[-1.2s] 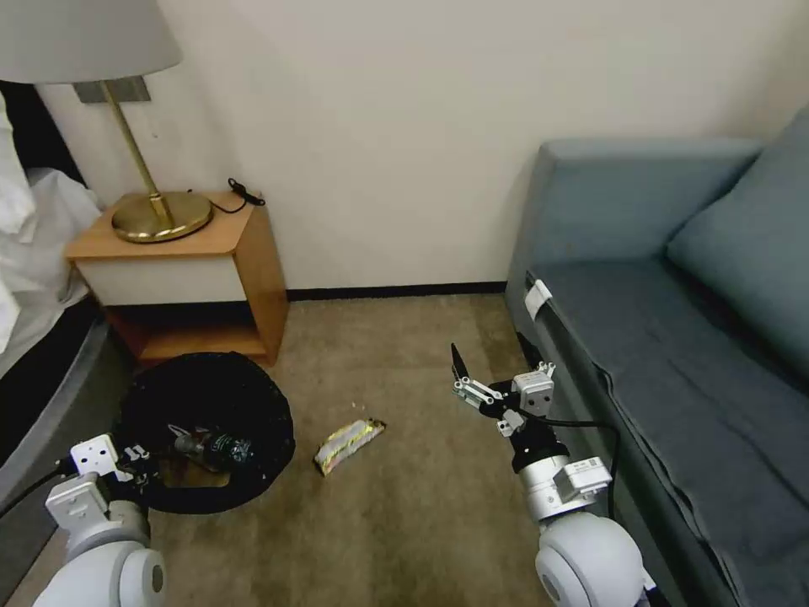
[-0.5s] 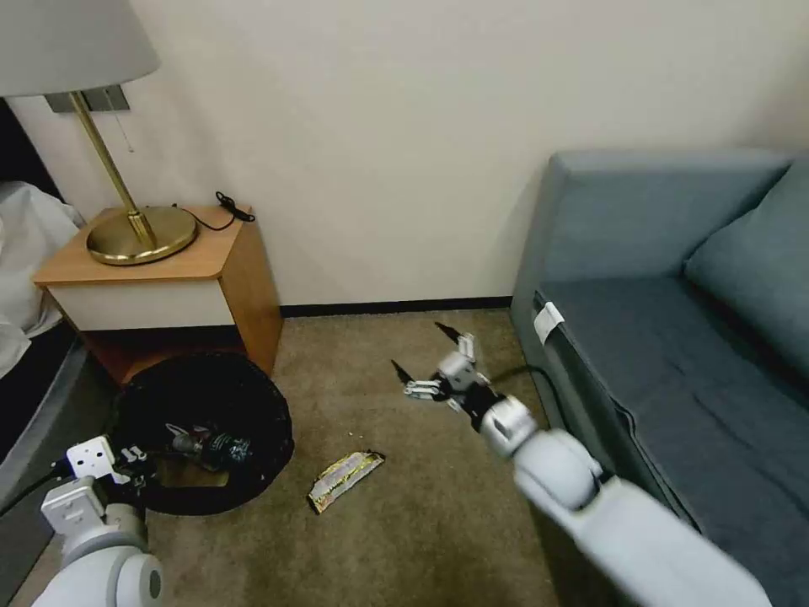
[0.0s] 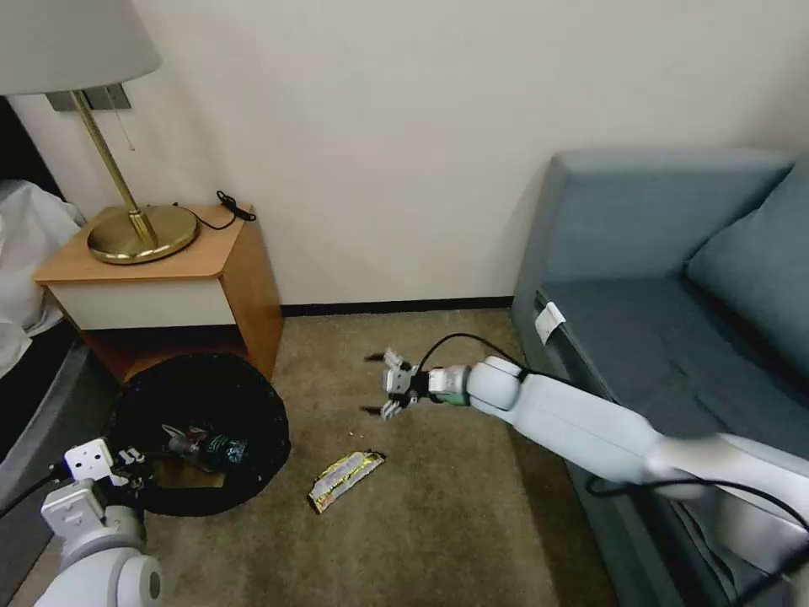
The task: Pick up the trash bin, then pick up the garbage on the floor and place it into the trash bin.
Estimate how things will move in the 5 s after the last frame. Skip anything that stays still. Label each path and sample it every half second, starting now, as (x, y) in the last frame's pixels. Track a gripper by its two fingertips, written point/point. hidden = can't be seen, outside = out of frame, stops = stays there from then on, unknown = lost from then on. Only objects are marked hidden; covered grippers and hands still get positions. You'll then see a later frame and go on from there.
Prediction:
yellow and silver snack wrapper: (346, 481) (346, 481) (346, 481) (346, 481) (346, 481) (346, 481) (346, 481) (346, 481) (341, 484) (327, 486) (333, 465)
robot's right gripper: (368, 361)/(364, 408) (362, 435)/(377, 478) (354, 448)/(366, 489) (339, 452)/(350, 490) (348, 451)/(356, 489) (358, 458)/(365, 489) (364, 454)/(369, 485) (366, 463)/(369, 483) (365, 471)/(366, 476) (350, 472)/(350, 472) (359, 458)/(359, 458)

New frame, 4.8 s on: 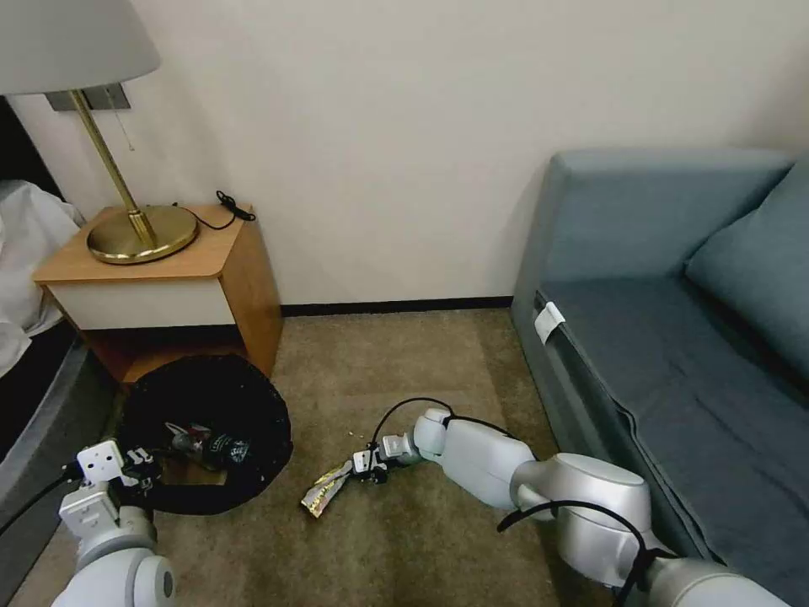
trash bin with black liner: (206, 434) (209, 438) (220, 441) (226, 439) (228, 435) (230, 441) (233, 471) (232, 487) stops
yellow and silver snack wrapper: (330, 487) (338, 431) (311, 354) (166, 384) (181, 413) (202, 453) (212, 494) (211, 507) stops
robot's left gripper: (126, 441)/(128, 440) (135, 443)/(136, 443) (146, 446)/(147, 446) (155, 445)/(157, 444) (156, 441)/(158, 440) (159, 451)/(161, 451) (168, 501)/(169, 499) (167, 524)/(172, 519) (138, 451)/(176, 433) (140, 413)/(209, 402) (156, 406)/(224, 399)
robot's right gripper: (353, 473)/(353, 473) (362, 420)/(362, 420) (347, 357)/(347, 358) (208, 400)/(207, 400) (219, 436)/(213, 443) (246, 383)/(217, 420) (269, 355)/(230, 403) (279, 363)/(240, 409) (307, 356)/(268, 399) (463, 311)/(412, 337) (597, 342)/(521, 345)

